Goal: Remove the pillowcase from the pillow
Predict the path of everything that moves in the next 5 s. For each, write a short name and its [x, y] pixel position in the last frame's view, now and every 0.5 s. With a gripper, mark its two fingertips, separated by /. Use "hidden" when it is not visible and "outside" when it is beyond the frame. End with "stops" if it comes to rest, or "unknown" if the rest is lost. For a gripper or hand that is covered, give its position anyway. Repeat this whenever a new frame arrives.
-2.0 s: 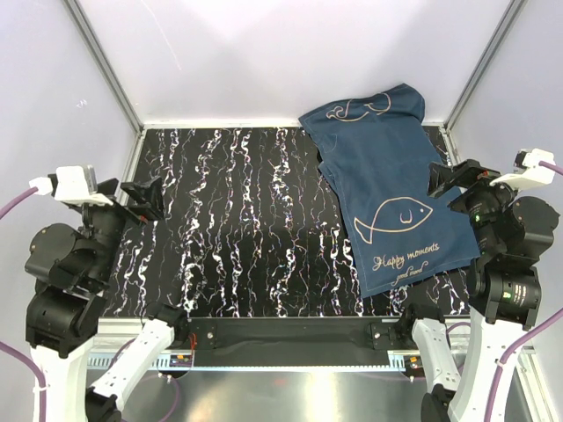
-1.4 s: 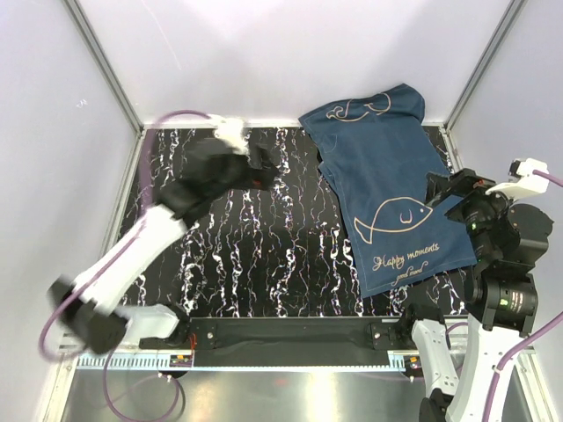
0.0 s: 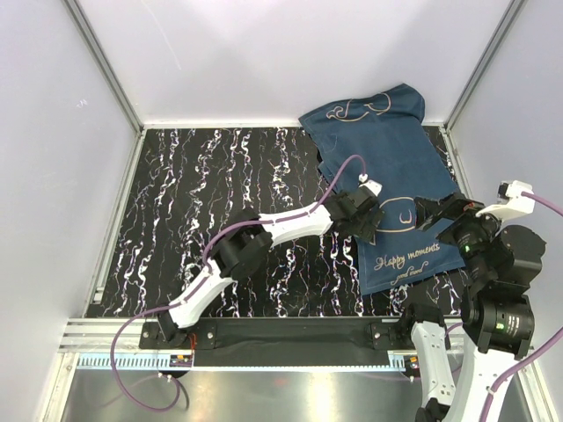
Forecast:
blue fish-print pillowcase: [389, 187] [364, 200] [335, 216] [306, 233] [297, 232] [289, 230] [286, 213] [288, 194] [297, 205] [299, 231] [295, 245]
cream pillow: hidden hidden hidden hidden hidden hidden hidden hidden [306, 214] [303, 225] [299, 239]
left gripper: [380, 216]/[371, 241] [340, 221]/[334, 240] [293, 226]/[290, 239] [246, 230]/[246, 237] [238, 225]/[239, 232] [232, 220]/[232, 227] [242, 220]/[242, 226] [257, 224]/[257, 230] [275, 238]/[275, 244] [273, 240]/[287, 250] [264, 234]/[296, 250]
right gripper: [415, 198]/[418, 229] [408, 202]/[412, 229] [399, 205]/[405, 227] [390, 208]/[399, 225] [363, 210]/[364, 237] [334, 217]/[326, 254] [314, 223]/[307, 259] [296, 225]/[289, 259] [309, 236]/[301, 270] [330, 224]/[323, 258] [338, 202]/[333, 235]

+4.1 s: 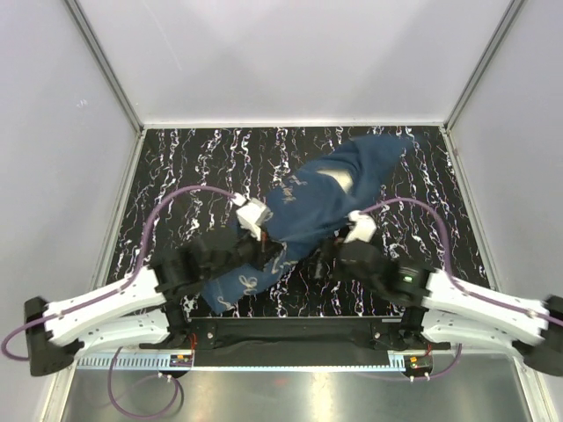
blue fish-print pillowcase: [302, 220] [298, 234] [294, 248] [291, 257] [292, 254] [295, 247] [300, 233] [299, 231] [299, 231] [302, 228] [301, 222]
cream pillow: [306, 214] [302, 228] [298, 242] [296, 251] [297, 248] [299, 243] [301, 232] [301, 230] [301, 230] [303, 227] [303, 221]
left gripper: [281, 244]/[280, 251] [271, 239]/[289, 250] [262, 233]/[298, 250] [257, 228]/[304, 245] [271, 239]/[294, 249] [275, 237]/[282, 243] [259, 204]/[264, 210] [239, 194]/[284, 205] [281, 215]/[324, 244] [305, 228]/[338, 253] [304, 242]/[315, 252]
right gripper: [324, 242]/[316, 276] [332, 220]/[325, 253] [340, 197]/[335, 231] [346, 181]/[342, 213] [352, 193]/[350, 211] [354, 208]/[353, 216] [345, 232]/[343, 239] [343, 237]/[341, 244] [345, 238]/[344, 245] [350, 241]/[349, 248] [351, 245]/[351, 252]

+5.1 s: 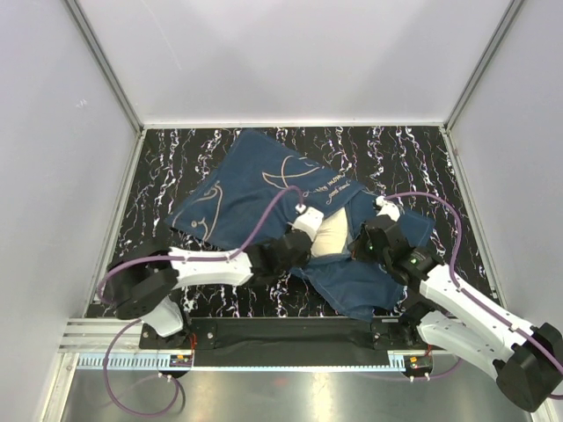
blue fish-print pillowcase: [301, 220] [295, 220] [294, 223] [309, 237] [316, 244] [319, 248] [320, 248] [323, 252] [324, 254] [328, 251] [328, 245]
cream pillow: [303, 220] [298, 218] [297, 220] [309, 232] [315, 238] [318, 242] [320, 243] [323, 247] [324, 248] [326, 244] [327, 238]
left gripper: [304, 246]/[309, 251] [283, 234]/[285, 240] [276, 228]/[278, 234] [277, 225]/[279, 231] [279, 228]/[281, 234] [282, 233]/[283, 239] [285, 236]/[286, 242] [288, 236]/[289, 243] [289, 231]/[288, 238] [291, 225]/[289, 232] [299, 246]/[317, 268]
right gripper: [351, 246]/[351, 253] [347, 250]/[348, 257] [335, 262]/[335, 269] [310, 269]/[310, 277] [304, 262]/[301, 281] [305, 248]/[298, 284] [295, 256]/[292, 291] [289, 280]/[288, 296] [294, 295]/[294, 302] [308, 297]/[308, 304] [333, 296]/[333, 303]

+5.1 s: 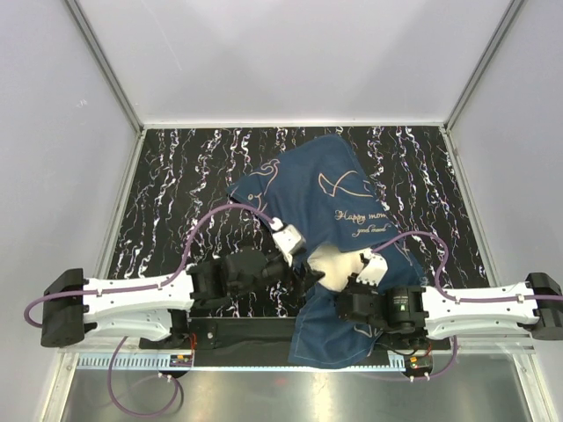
blue fish-print pillowcase: [327, 244] [327, 244] [327, 244] [327, 244] [327, 244] [328, 244] [331, 244] [329, 247] [327, 250] [327, 253] [315, 253]
cream pillow: [327, 237] [327, 237] [327, 237] [327, 237] [327, 237] [328, 237] [331, 237] [328, 237] [325, 236] [325, 234] [307, 233]
left gripper: [301, 251]/[323, 276] [313, 257]/[335, 290] [317, 246]/[338, 285] [316, 236]/[339, 270] [321, 245]/[341, 277] [337, 257]/[341, 265] [334, 253]/[337, 259] [327, 251]/[329, 256] [322, 246]/[324, 251] [325, 245]/[327, 251] [313, 244]/[314, 249]
right gripper: [337, 296]/[337, 303] [334, 297]/[334, 304] [340, 295]/[340, 302] [337, 296]/[337, 303] [337, 296]/[337, 303] [336, 296]/[336, 303] [332, 298]/[332, 305] [318, 303]/[318, 310] [306, 300]/[306, 307] [296, 304]/[298, 311] [310, 303]/[312, 309]

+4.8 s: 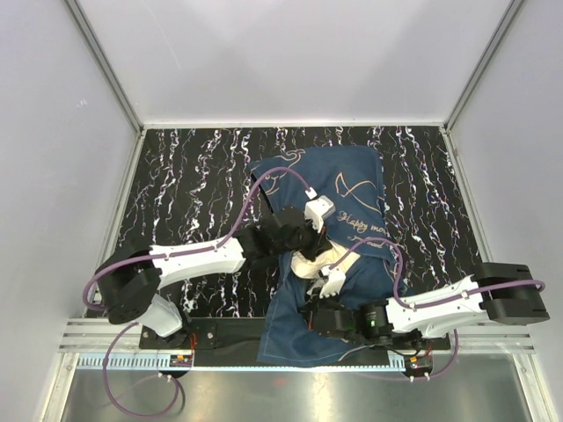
blue fish-print pillowcase: [326, 254] [302, 252] [279, 250] [260, 249] [258, 251] [255, 252] [252, 256] stops
cream pillow: [324, 232] [286, 234] [258, 235] [243, 233] [241, 233] [240, 234] [238, 236] [239, 237] [245, 234] [249, 232] [250, 232]
left gripper: [328, 243]/[330, 248] [294, 245]/[295, 250] [271, 245]/[271, 250] [259, 245]/[259, 250] [254, 247]/[254, 252] [249, 249]/[249, 254] [241, 249]/[241, 254] [242, 245]/[242, 249] [255, 239]/[255, 244] [268, 238]/[268, 243] [278, 242]/[278, 246]
right gripper: [301, 307]/[303, 313] [321, 298]/[323, 305] [311, 279]/[310, 297] [288, 252]/[283, 285] [310, 243]/[306, 267] [317, 243]/[316, 256] [329, 234]/[328, 242] [332, 236]/[331, 246] [334, 242]/[341, 256] [330, 238]/[328, 259] [318, 229]/[291, 257]

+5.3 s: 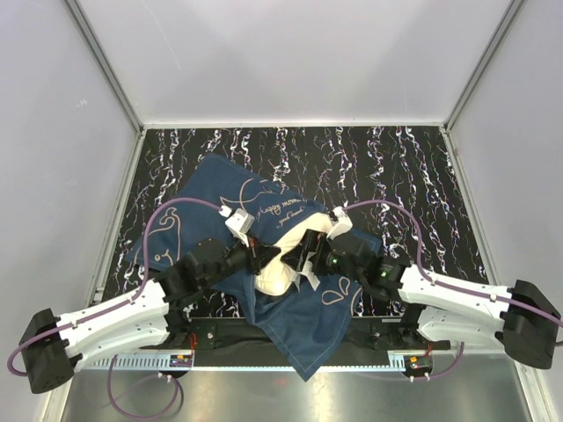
blue fish-print pillowcase: [252, 257] [253, 256] [257, 256] [265, 257] [266, 257] [267, 257] [272, 257] stops
cream pillow: [250, 232] [252, 233] [260, 234] [268, 235] [269, 235] [272, 236] [283, 242] [291, 249] stops
left gripper: [280, 249]/[279, 253] [281, 246]/[284, 257] [282, 229]/[297, 253] [280, 227]/[301, 246] [283, 228]/[295, 246] [279, 238]/[282, 245] [267, 228]/[269, 234] [252, 219]/[253, 224] [262, 209]/[270, 220] [295, 188]/[316, 207] [329, 190]/[354, 195]
right gripper: [307, 231]/[282, 258] [304, 243]/[287, 260] [306, 258]/[303, 262] [315, 259]/[312, 264] [316, 259]/[313, 264] [317, 260]/[314, 264] [328, 263]/[325, 267] [347, 266]/[344, 270] [346, 267]/[343, 271] stops

